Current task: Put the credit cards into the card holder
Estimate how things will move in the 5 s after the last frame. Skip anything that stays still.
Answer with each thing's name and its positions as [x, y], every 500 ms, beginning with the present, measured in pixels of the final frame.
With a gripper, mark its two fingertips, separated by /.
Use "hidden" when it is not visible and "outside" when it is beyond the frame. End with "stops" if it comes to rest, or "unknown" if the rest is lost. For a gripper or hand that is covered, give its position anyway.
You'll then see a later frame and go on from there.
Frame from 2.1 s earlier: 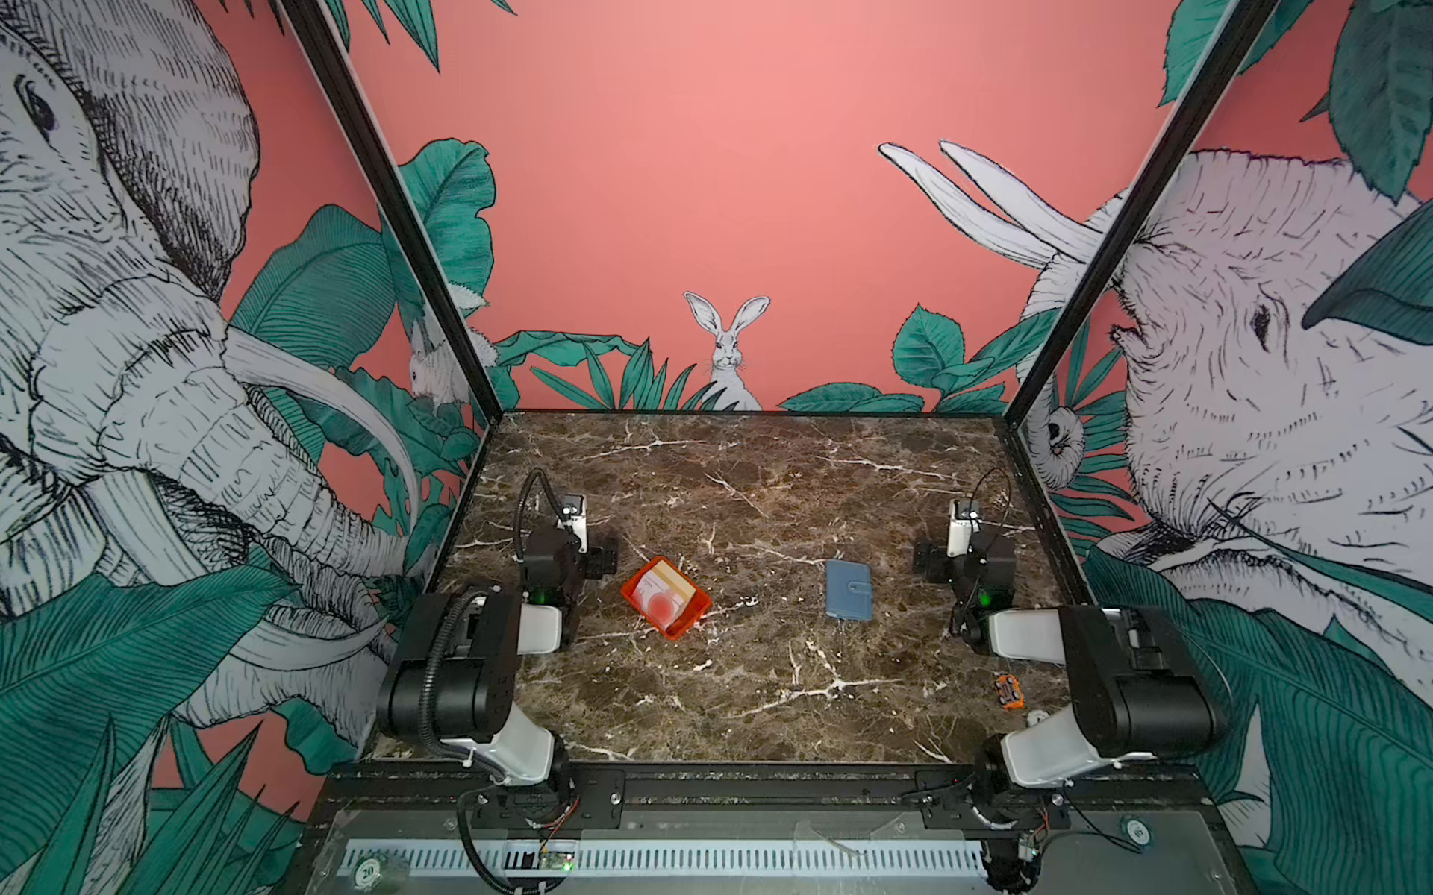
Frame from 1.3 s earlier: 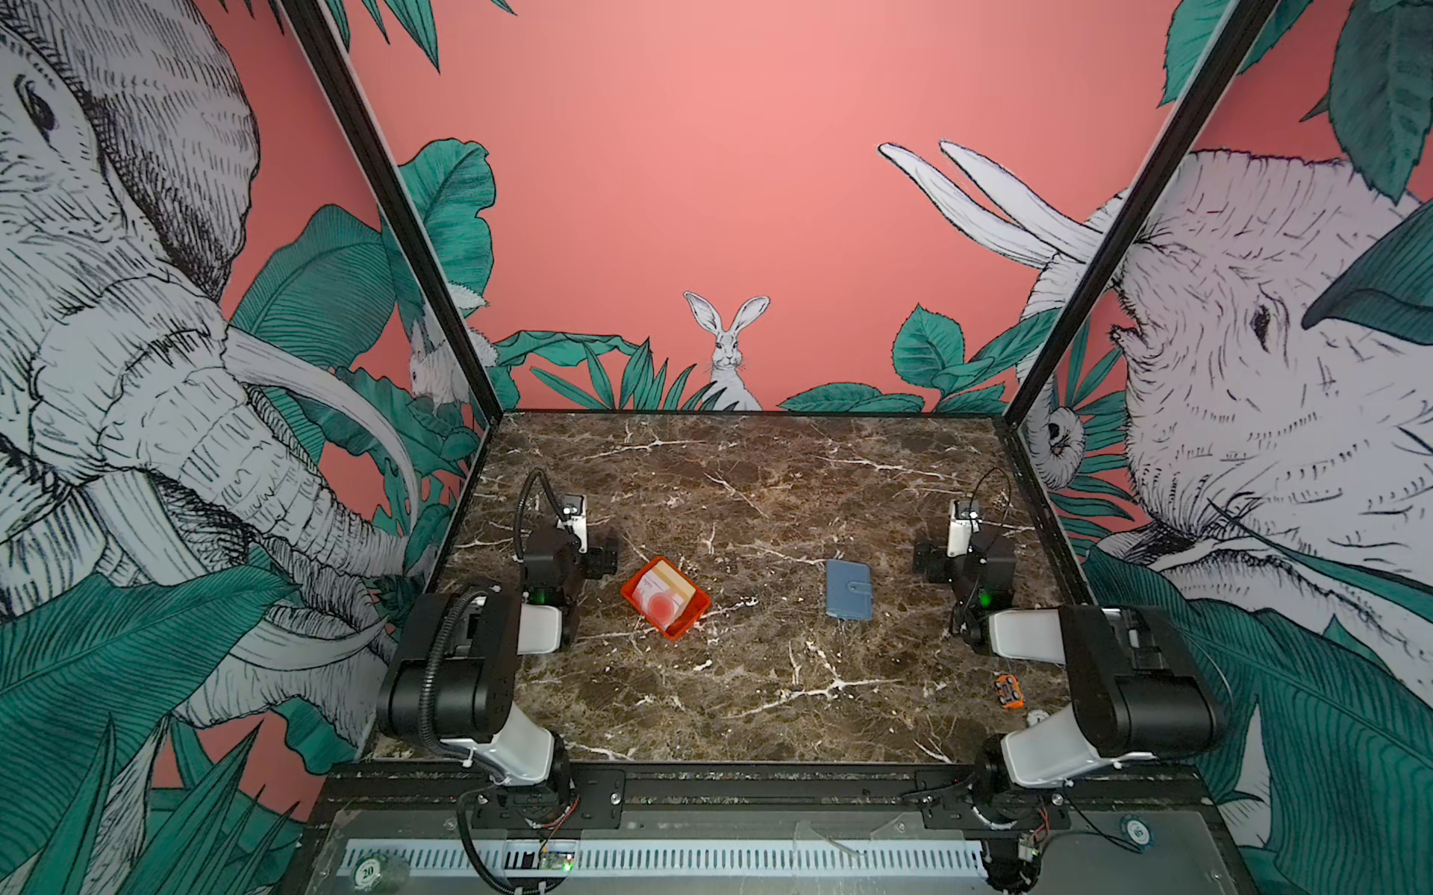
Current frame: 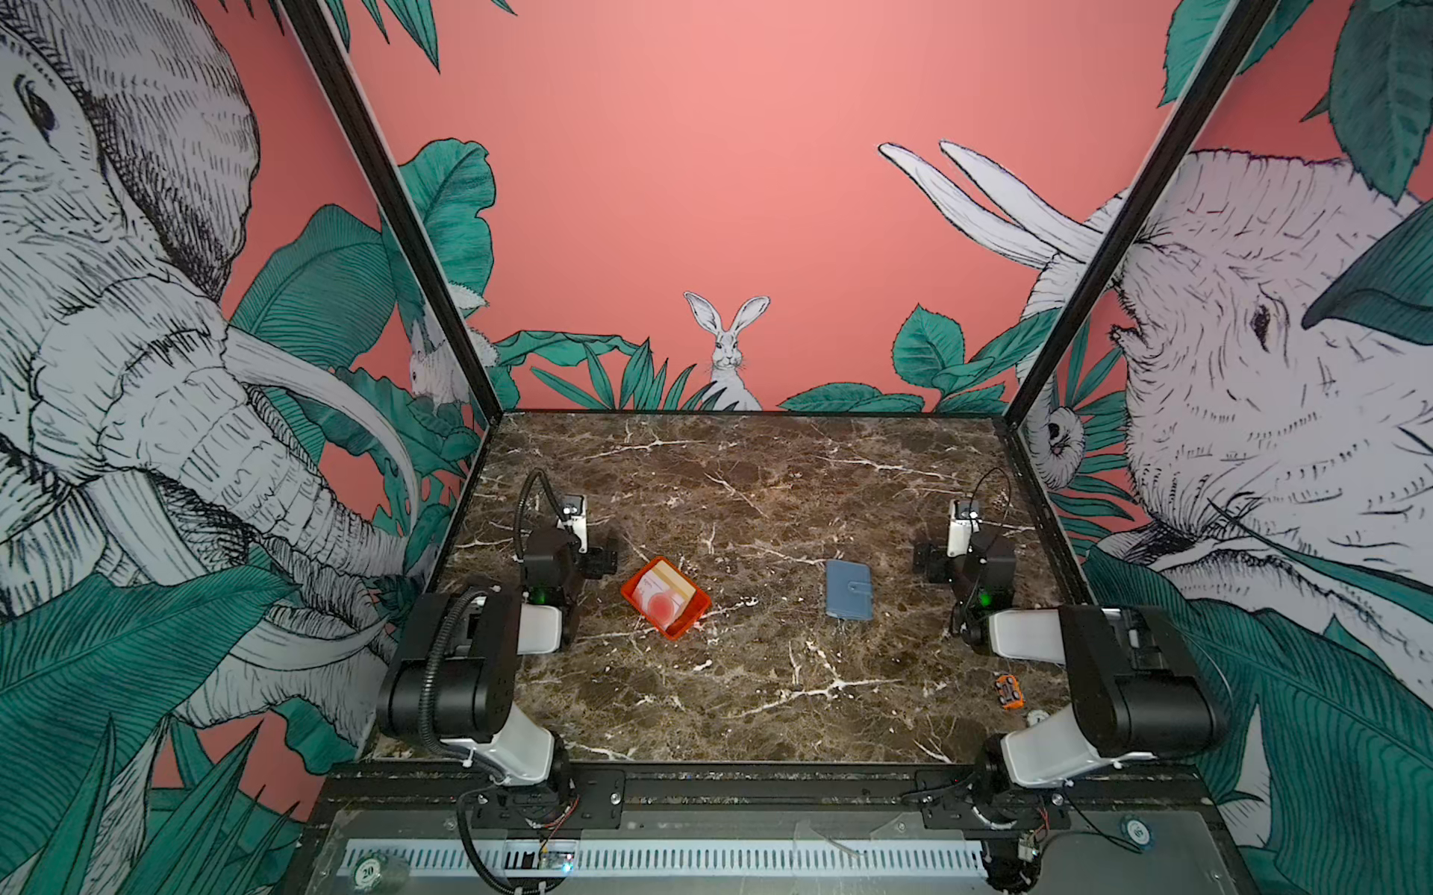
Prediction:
left gripper: [616, 566]/[618, 544] [616, 566]/[618, 544] [614, 566]/[616, 540] [611, 562]/[614, 531] [618, 555]/[620, 522] [624, 559]/[624, 521] [634, 566]/[635, 530] [650, 577]/[652, 542] [682, 597]/[687, 565] [712, 617]/[721, 588] [730, 633]/[741, 602]
right gripper: [916, 571]/[914, 548] [916, 571]/[914, 548] [918, 575]/[916, 550] [926, 565]/[926, 540] [935, 553]/[935, 525] [944, 544]/[948, 513] [933, 549]/[934, 519] [914, 559]/[910, 533] [889, 578]/[885, 553] [872, 593]/[867, 568] [870, 594]/[866, 570]

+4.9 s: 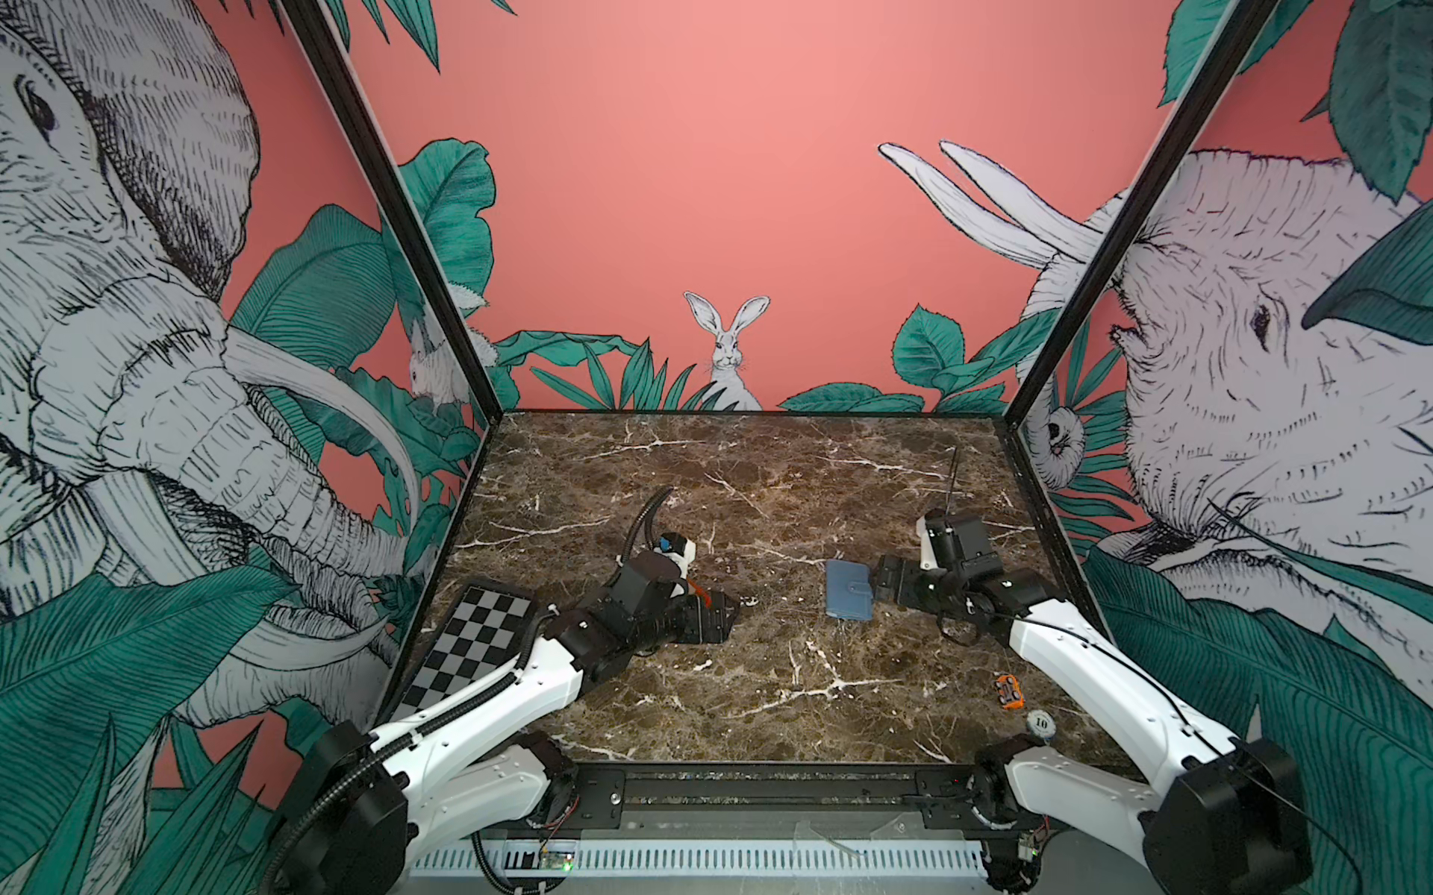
blue card holder: [849, 591] [849, 591] [849, 591] [842, 591] [838, 603] [835, 610] [837, 611] [842, 619] [840, 630] stops
left gripper: [728, 633]/[739, 602] [741, 631]/[750, 602] [739, 629]/[748, 600] [754, 616]/[765, 593] [771, 617]/[783, 595] [783, 613]/[792, 593] [784, 613]/[795, 591] [786, 611]/[797, 589] [792, 615]/[803, 593] [804, 625]/[813, 607] [815, 633]/[823, 618]
right gripper: [875, 593]/[871, 568] [846, 597]/[844, 575] [835, 591]/[833, 573] [835, 603]/[835, 583] [841, 629]/[839, 607] [854, 633]/[852, 611] [841, 608]/[838, 588] [844, 617]/[842, 597] [846, 628]/[844, 608] [857, 637]/[855, 616] [862, 642]/[859, 620]

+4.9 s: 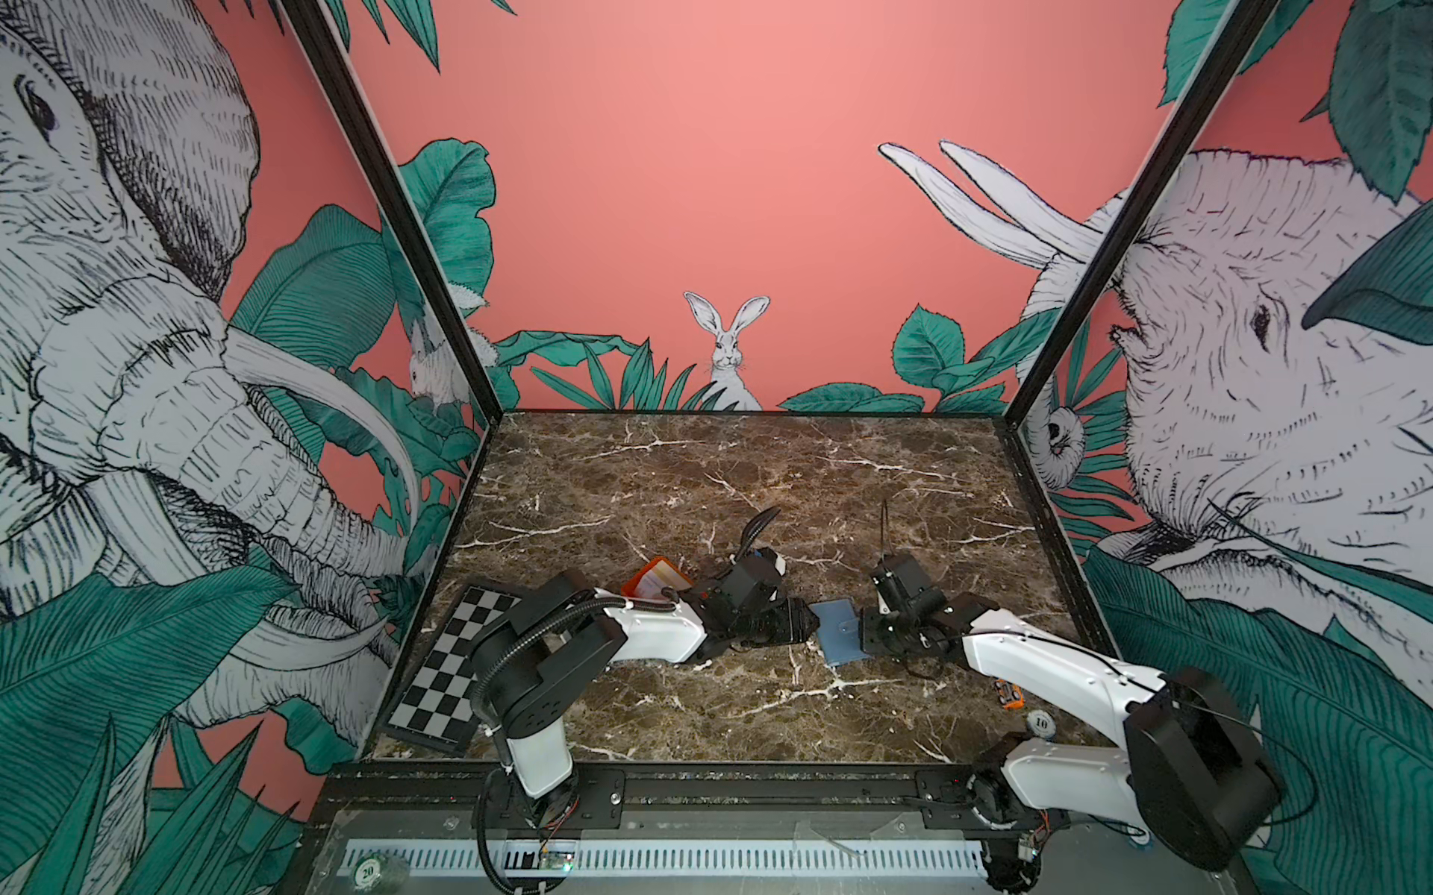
left gripper: [813, 633]/[822, 618] [826, 629]/[831, 618] [836, 627]/[840, 618] stops

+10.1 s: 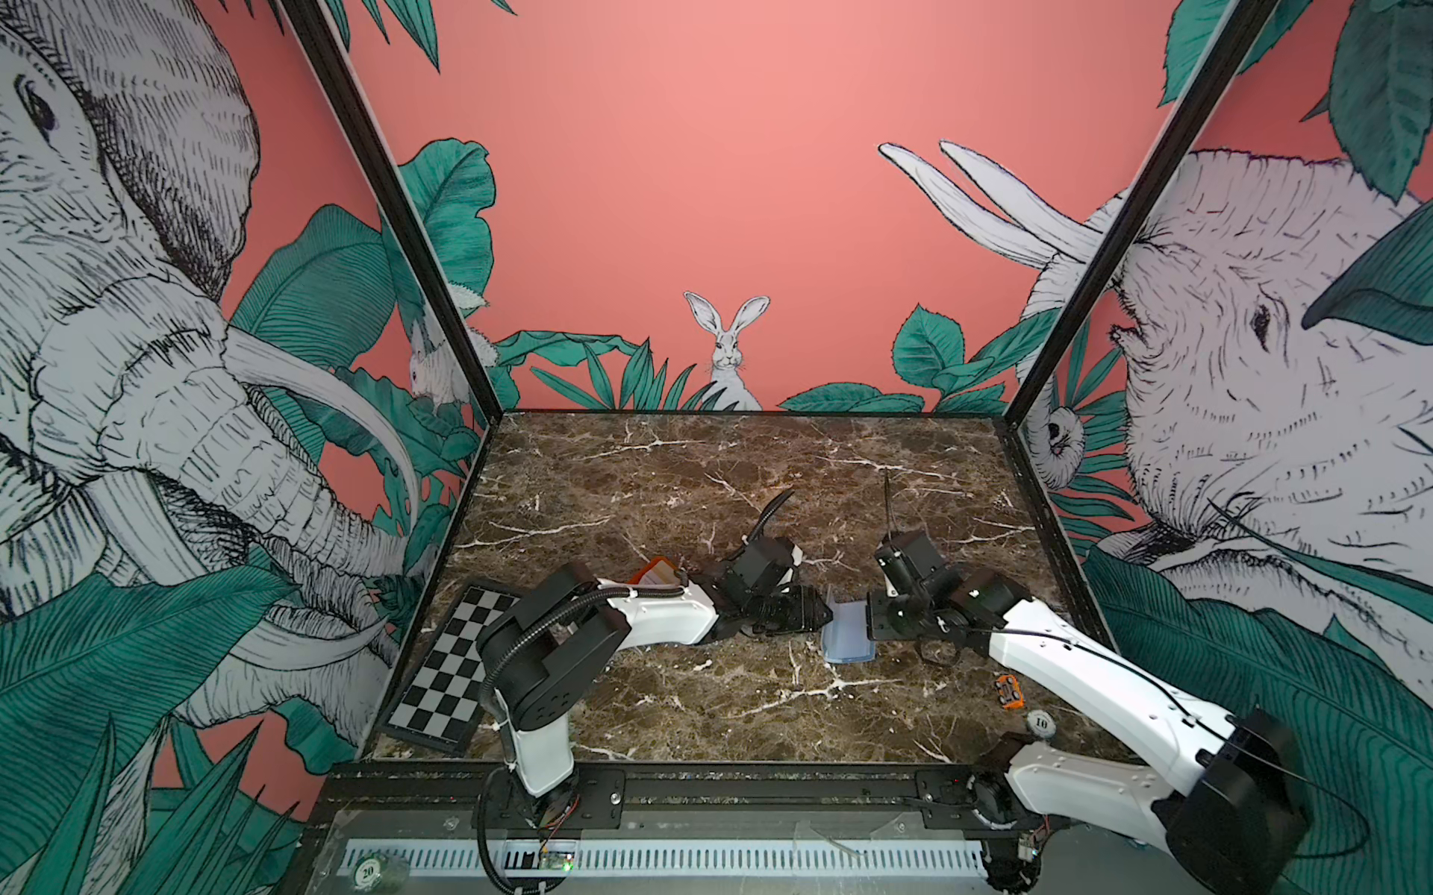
right gripper: [869, 631]/[867, 609] [869, 633]/[867, 611] [851, 633]/[849, 611] [849, 644]/[846, 620] [849, 643]/[847, 618] [846, 638]/[843, 616] [826, 630]/[822, 618] [831, 635]/[829, 622] [855, 642]/[853, 622] [853, 635]/[851, 619] [837, 629]/[835, 620]

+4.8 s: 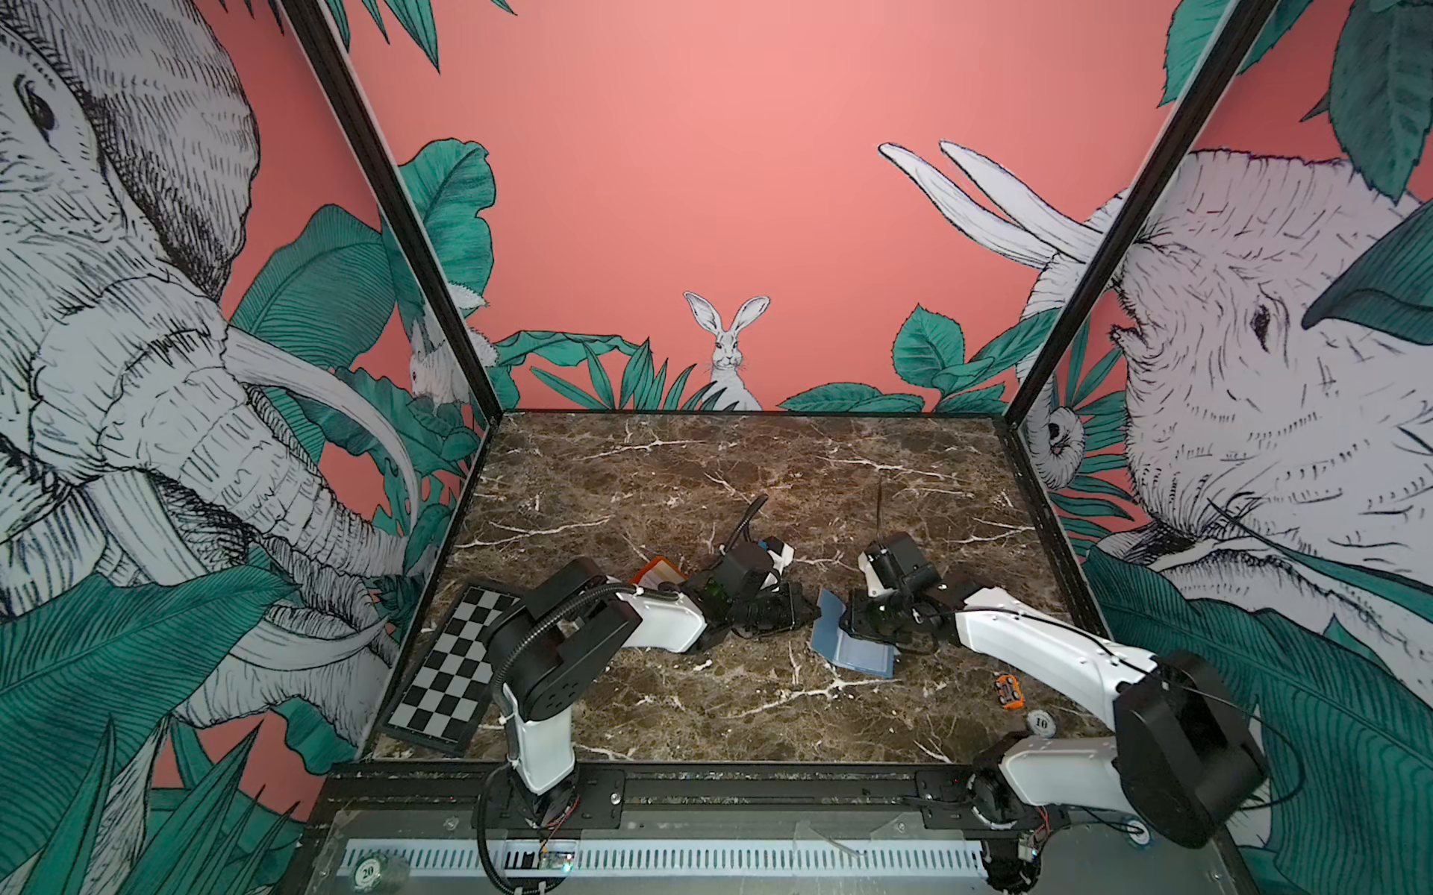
blue card holder: [853, 635] [846, 635] [835, 633] [833, 631] [830, 631] [827, 631] [826, 629] [826, 626] [822, 620] [815, 613] [812, 613]

